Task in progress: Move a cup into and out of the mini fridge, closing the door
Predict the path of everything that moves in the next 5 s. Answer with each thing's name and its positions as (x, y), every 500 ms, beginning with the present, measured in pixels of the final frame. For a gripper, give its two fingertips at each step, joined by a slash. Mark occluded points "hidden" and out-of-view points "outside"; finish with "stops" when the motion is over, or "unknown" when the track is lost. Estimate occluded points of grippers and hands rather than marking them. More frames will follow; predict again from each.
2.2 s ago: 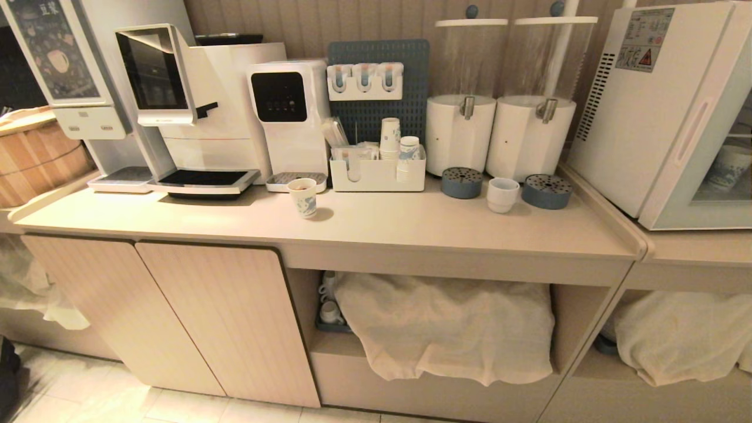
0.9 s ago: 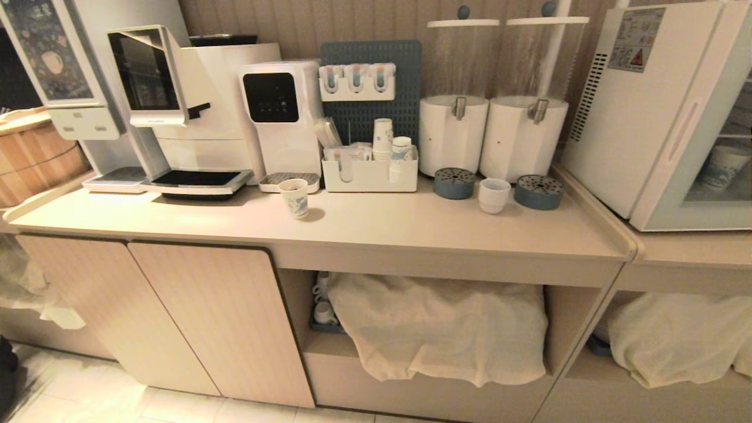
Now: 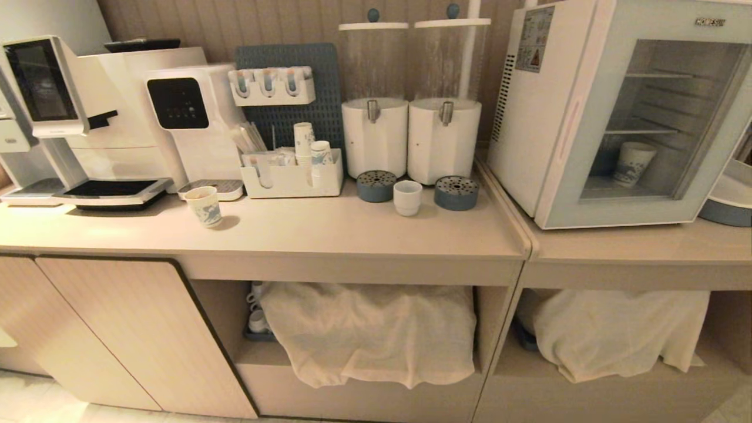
mini fridge glass door: (650, 120) (595, 120) (539, 120) (481, 121) (422, 123) (427, 124) (428, 128) (438, 140) (445, 147) stops
small plain white cup: (407, 197) (358, 200) (310, 203) (262, 207) (215, 211) (220, 211) (213, 217) (192, 240) (178, 254) stops

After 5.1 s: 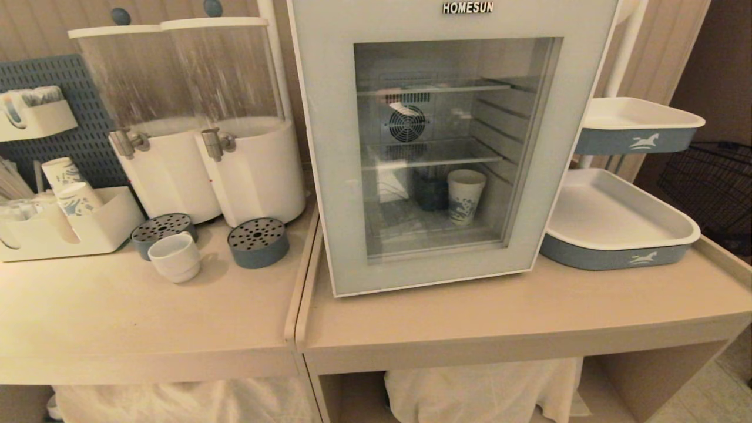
robot's left gripper: outside (186, 146)/(187, 145) (224, 185)/(224, 199) (250, 197)/(244, 222) (279, 204)/(277, 232) (292, 203)/(292, 232) (302, 205)/(303, 236) (312, 200)/(320, 234) (317, 196)/(325, 230) (316, 198)/(324, 230) (315, 199)/(320, 234)

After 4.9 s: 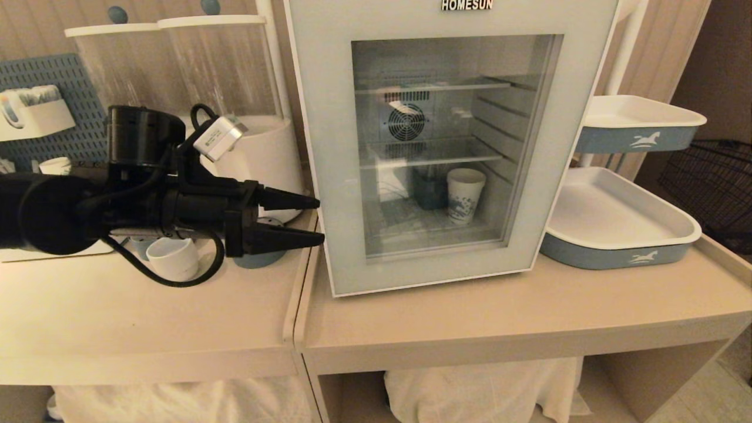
mini fridge glass door: (447, 148) (447, 148) (447, 148) (447, 148) (448, 148) (462, 157) (483, 171) (566, 197) (644, 213) (649, 207) (650, 207)
robot's left gripper: (314, 198)/(320, 232) (305, 195)/(312, 231) (305, 193)/(313, 225) (315, 196)/(326, 227) (324, 197)/(334, 228) (338, 210)/(347, 249) (369, 236)/(374, 302) (424, 319)/outside (379, 326)/outside (270, 259)/(323, 309) (104, 218)/(162, 225)

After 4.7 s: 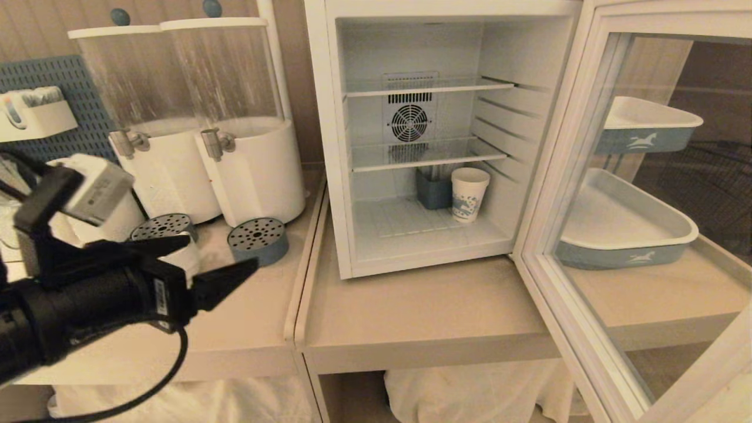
mini fridge glass door: (650, 207) (650, 207) (650, 207) (650, 207) (650, 207) (640, 198) (619, 179) (598, 157) (642, 156) (680, 160) (705, 166)
small plain white cup: (175, 257) (175, 257) (175, 257) (175, 257) (175, 257) (184, 248) (203, 229) (224, 211) (264, 206) (309, 202) (358, 200)
robot's left gripper: (185, 233)/(253, 254) (23, 208)/(48, 209) outside outside outside outside outside outside stops

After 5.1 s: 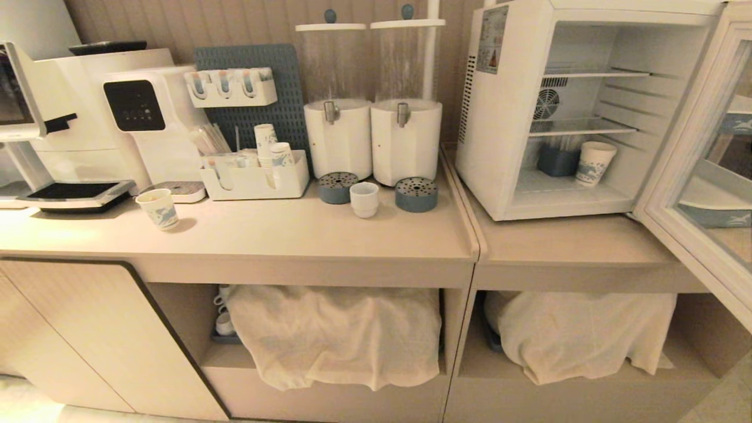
mini fridge glass door: (709, 167) (727, 196) (744, 215) hidden hidden hidden hidden hidden hidden hidden hidden
small plain white cup: (364, 200) (411, 198) (459, 196) (481, 197) (493, 214) (507, 233) (516, 244) stops
robot's right gripper: outside outside outside outside outside outside outside outside (715, 207)/(716, 207) (639, 246)/(639, 246) (591, 269)/(592, 268)

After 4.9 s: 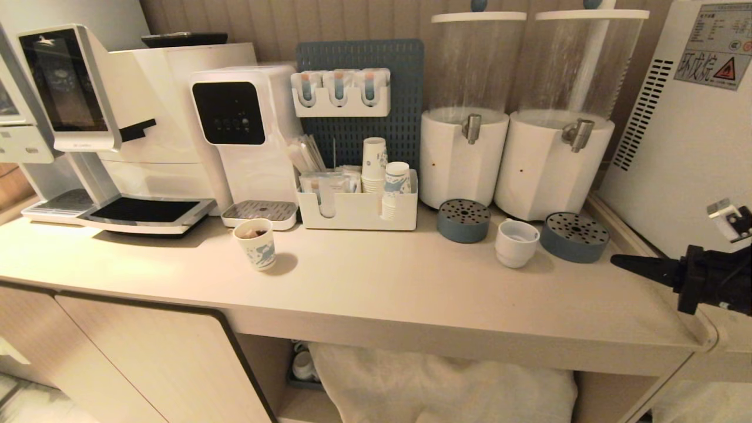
robot's right gripper: (606, 268)/(606, 268) (555, 270)/(556, 269) (540, 282)/(548, 271) (538, 288)/(554, 268) (527, 277)/(546, 255) (515, 276)/(534, 251) (505, 268)/(526, 245) (499, 262)/(520, 240) (492, 261)/(514, 239) (497, 260)/(512, 244) (503, 264)/(518, 248)

